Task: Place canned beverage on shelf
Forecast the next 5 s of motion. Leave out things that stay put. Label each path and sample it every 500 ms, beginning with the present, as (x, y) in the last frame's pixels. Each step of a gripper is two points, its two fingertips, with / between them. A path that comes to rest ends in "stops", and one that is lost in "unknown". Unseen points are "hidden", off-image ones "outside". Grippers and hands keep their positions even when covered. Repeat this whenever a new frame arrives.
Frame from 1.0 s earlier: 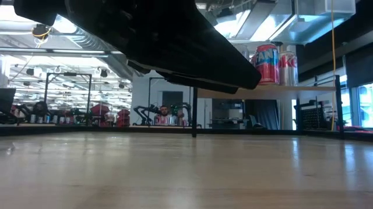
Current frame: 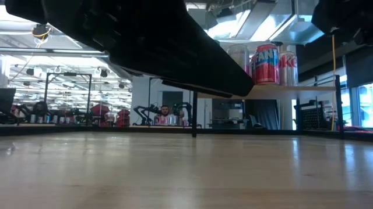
silver Diet Coke can: hidden hidden hidden hidden hidden (353, 41) (311, 37) (298, 45) (297, 56) (295, 60) (293, 64)
robot's left gripper: (235, 92)/(250, 87) (235, 92)/(250, 87) (235, 92)/(250, 86) (235, 92)/(250, 86) (235, 92)/(250, 86) (235, 92)/(250, 87) (235, 92)/(250, 87) (232, 96)/(244, 94) stops
robot's right gripper: outside outside outside outside outside outside/(372, 47) (314, 37)/(315, 42) (299, 44)/(301, 48) (297, 57)/(300, 57) (293, 61)/(296, 62) (291, 64)/(294, 63)

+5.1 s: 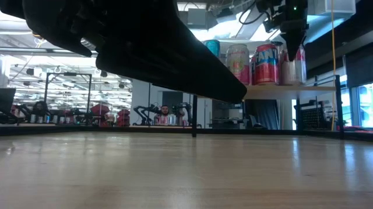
robot's left gripper: (231, 96)/(243, 95) (231, 96)/(243, 95) (232, 96)/(246, 92) (232, 72)/(243, 61) (211, 60)/(211, 59) (148, 49)/(147, 48) (108, 51)/(108, 51) (89, 45)/(89, 45) (96, 53)/(96, 53) stops
robot's right gripper: (291, 64)/(294, 63) (291, 58)/(294, 58) (277, 29)/(283, 39) (277, 26)/(272, 38) (289, 49)/(288, 49) (309, 53)/(307, 54) (309, 61)/(308, 63) (315, 61)/(313, 63) stops

